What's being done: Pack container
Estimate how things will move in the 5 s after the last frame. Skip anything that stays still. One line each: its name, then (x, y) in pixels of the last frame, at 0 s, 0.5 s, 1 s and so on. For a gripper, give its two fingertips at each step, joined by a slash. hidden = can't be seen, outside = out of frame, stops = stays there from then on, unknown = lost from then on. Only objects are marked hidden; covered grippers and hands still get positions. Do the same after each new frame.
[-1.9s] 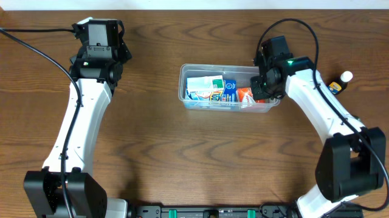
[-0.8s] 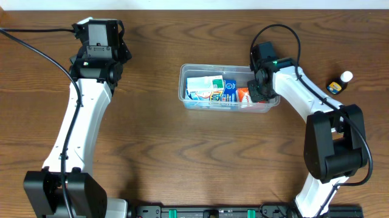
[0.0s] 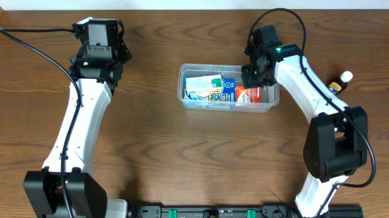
robot's right gripper: (250, 81)/(250, 81) (247, 80)/(247, 80) (248, 78)/(248, 78) (248, 83)/(248, 83) (247, 88)/(247, 88) (248, 65)/(251, 65) (303, 54)/(332, 58) (346, 58)/(379, 67) (340, 66)/(370, 70) (340, 70)/(363, 73) (338, 71)/(359, 78)

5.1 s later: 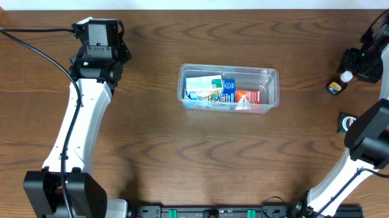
dark bottle with white cap: (339, 83) (339, 83) (339, 83) (337, 83) (319, 62) (281, 51) (257, 62) (250, 82) (245, 97) stops
robot's right gripper: (339, 71)/(358, 78) (336, 74)/(352, 82) (339, 75)/(349, 80) (340, 76)/(347, 79) (329, 58)/(337, 61) (281, 38)/(290, 39) (246, 47)/(257, 46) (245, 56)/(256, 56) (244, 59)/(256, 58) (243, 85)/(259, 85) (234, 89)/(254, 88)

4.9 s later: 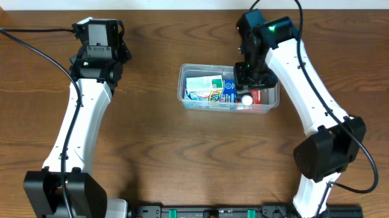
dark bottle with white cap: (245, 97) (245, 97) (245, 97) (245, 97) (245, 97) (245, 97) (250, 91) (252, 82) (253, 79) stops
robot's right gripper: (238, 89)/(257, 88) (234, 98)/(252, 96) (235, 101)/(252, 100) (237, 101)/(250, 100) (239, 102)/(250, 101) (242, 101)/(249, 101) (248, 94)/(256, 94) (251, 83)/(258, 83) (251, 77)/(259, 77) (251, 74)/(259, 74) (251, 70)/(259, 70)

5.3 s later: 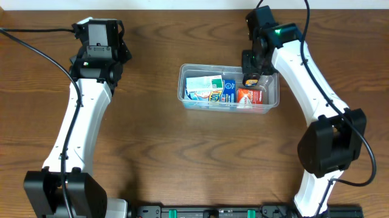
robot's right gripper: (250, 70)/(259, 70) (248, 72)/(258, 72) (245, 74)/(262, 74) (309, 70)/(330, 75) (335, 95)/(364, 111) (338, 104)/(366, 119) (346, 106)/(375, 118) (334, 120)/(361, 130) (338, 120)/(357, 127) (335, 119)/(358, 128) (340, 119)/(353, 126)

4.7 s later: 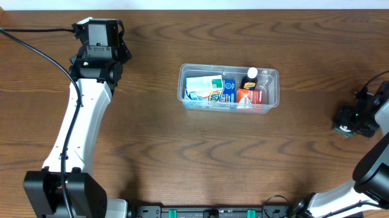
green box with white ring logo: (345, 125) (345, 121) (309, 93) (270, 78) (252, 86) (248, 94) (245, 95) stops
robot's right gripper: (337, 120)/(354, 127) (340, 115)/(353, 122) (312, 79)/(326, 86) (255, 73)/(270, 74) (243, 84)/(258, 85) (243, 93)/(257, 94) (238, 95)/(262, 95) (266, 87)/(300, 84) (331, 188)/(373, 177) outside/(378, 204) outside/(388, 201)

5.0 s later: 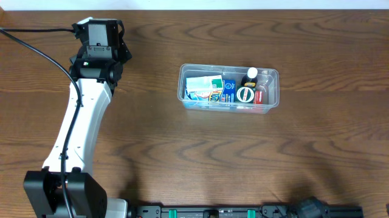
robot's left gripper: (83, 59)/(113, 46) (83, 59)/(113, 45) (83, 59)/(113, 46) (83, 59)/(113, 46) (83, 59)/(113, 46) (83, 59)/(113, 46) (84, 61)/(114, 47) (84, 85)/(114, 71) (87, 142)/(116, 128) (92, 133)/(119, 118) (98, 132)/(126, 122)
robot's right gripper: outside/(388, 201) (331, 189)/(374, 177) (284, 125)/(319, 116) (263, 127)/(296, 117) (261, 131)/(292, 120) stops

